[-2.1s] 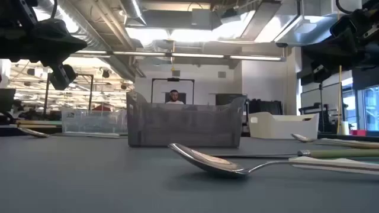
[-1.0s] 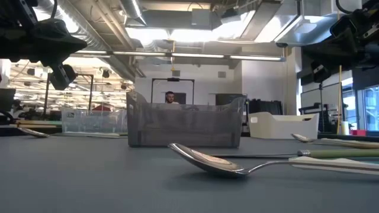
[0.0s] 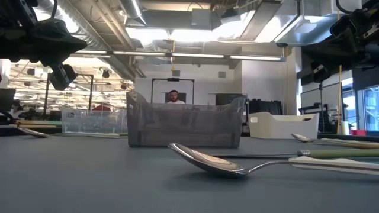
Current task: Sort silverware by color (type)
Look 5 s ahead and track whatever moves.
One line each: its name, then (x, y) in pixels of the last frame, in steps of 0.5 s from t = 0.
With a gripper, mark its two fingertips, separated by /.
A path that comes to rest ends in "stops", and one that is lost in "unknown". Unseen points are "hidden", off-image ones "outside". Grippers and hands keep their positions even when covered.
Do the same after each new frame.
metal spoon with white handle: (338, 141) (338, 141) (338, 141) (338, 141) (338, 141) (338, 141) (338, 141) (338, 141) (324, 126) (291, 98) (276, 93)
robot's left gripper: (84, 45)/(84, 45) (91, 48)/(90, 48) (102, 43)/(102, 43) (92, 13)/(92, 13) (92, 13)/(92, 13) (92, 10)/(91, 10) stops
robot's right gripper: (305, 50)/(305, 50) (301, 49)/(300, 50) (291, 57)/(291, 58) (289, 69)/(289, 69) (305, 95)/(305, 95) (318, 117)/(321, 117) (322, 136)/(328, 135) (318, 143)/(322, 142) (313, 132)/(313, 132) (273, 88)/(273, 88) (266, 95)/(266, 94)

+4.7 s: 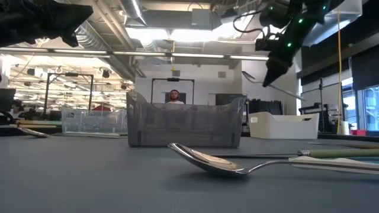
metal spoon with white handle: (273, 86) (278, 97) (284, 107) (289, 118) hidden hidden hidden hidden hidden hidden hidden
metal spoon with white handle: (283, 163) (283, 163) (283, 163) (283, 163) (283, 163) (283, 163) (283, 163) (283, 163) (283, 163) (283, 160) (294, 99)
robot's left gripper: (91, 9)/(91, 9) (91, 7)/(91, 7) (90, 6)/(90, 6) (92, 7)/(92, 7) (92, 7)/(92, 7) (91, 6)/(91, 6) (93, 3)/(93, 3) (86, 6)/(86, 5) (78, 2)/(78, 2) outside outside
robot's right gripper: (263, 85)/(263, 85) (272, 103)/(272, 103) (279, 111)/(279, 111) (280, 118)/(280, 117) (271, 91)/(274, 91) (266, 58)/(263, 65) (295, 51)/(280, 64) (294, 90)/(273, 102) (301, 159)/(283, 158) (294, 173)/(290, 172) (306, 105)/(306, 105)

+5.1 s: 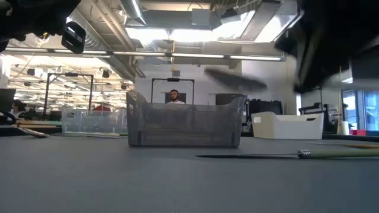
metal spoon with white handle: (297, 84) (288, 45) (290, 85) (285, 100) (282, 105) (281, 108) hidden hidden hidden hidden hidden
robot's left gripper: outside (88, 4)/(87, 4) (92, 12)/(92, 12) (98, 20)/(98, 20) (101, 28)/(100, 28) (102, 39)/(102, 38) (102, 39)/(102, 39) (106, 42)/(106, 42) (122, 61)/(121, 59) (90, 90)/(90, 89) (84, 119)/(84, 120)
robot's right gripper: (301, 84)/(299, 84) (272, 49)/(272, 49) (280, 87)/(280, 87) (277, 100)/(277, 100) (273, 100)/(273, 100) (273, 110)/(273, 110) (278, 113)/(280, 111) (244, 79)/(247, 79) (229, 39)/(227, 42) (226, 41)/(224, 43) (225, 38)/(224, 41)

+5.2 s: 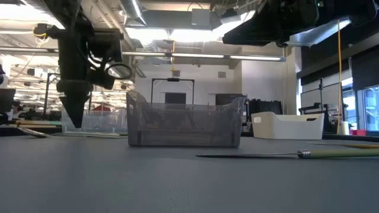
metal spoon with white handle: (69, 134) (68, 134) (67, 134) (90, 90) (111, 56) (120, 49) (127, 46) (158, 40) (218, 48) (267, 86) (284, 104)
robot's left gripper: (80, 127)/(80, 128) (79, 137)/(78, 139) (82, 135)/(81, 135) (101, 86)/(101, 86) (129, 38)/(129, 36) (132, 31)/(131, 29) (138, 23)/(137, 21) (147, 24)/(146, 20) (148, 27)/(149, 25) (152, 36)/(154, 35) (152, 37)/(154, 37)
robot's right gripper: (225, 39)/(224, 42) (225, 39)/(224, 42) (224, 44)/(222, 46) (223, 33)/(220, 37) (203, 12)/(203, 23) outside/(150, 9) (131, 1)/(133, 2) outside (219, 36)/(219, 35) (258, 82)/(258, 82) (272, 101)/(273, 100)

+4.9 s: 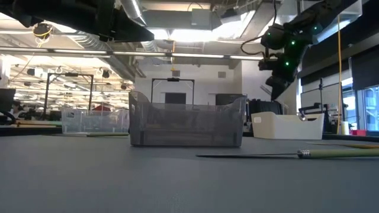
robot's left gripper: (152, 37)/(154, 37) (152, 38)/(154, 37) (153, 38)/(155, 36) (135, 45)/(132, 40) (33, 35)/(24, 19) outside outside outside outside outside outside
robot's right gripper: (272, 98)/(273, 98) (273, 113)/(273, 113) (257, 92)/(260, 90) (222, 44)/(220, 46) outside/(241, 7) outside/(282, 6) outside/(299, 2) outside/(287, 6) (276, 11)/(267, 20) (275, 12)/(266, 21) (278, 10)/(268, 20)

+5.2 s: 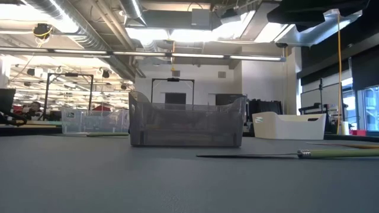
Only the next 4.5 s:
metal spoon with teal and white handle: hidden hidden hidden (12, 7) (75, 25) (153, 47) (153, 53) (152, 60) (169, 47) (234, 55)
translucent gray plastic bin: (187, 122) (187, 122) (187, 122) (187, 122) (187, 122) (187, 122) (193, 122) (200, 122) stops
robot's left gripper: outside outside outside outside (146, 22)/(146, 21) (167, 38)/(168, 38) (173, 47)/(174, 47) (173, 44)/(174, 44) (150, 24)/(153, 21) (124, 41)/(125, 41)
robot's right gripper: (280, 9)/(269, 19) (280, 9)/(269, 19) (279, 9)/(269, 19) (288, 2)/(274, 14) (238, 25)/(234, 34) (196, 8)/(199, 26) (171, 20)/(179, 31) (175, 29)/(175, 29) outside (236, 29)/(236, 29)

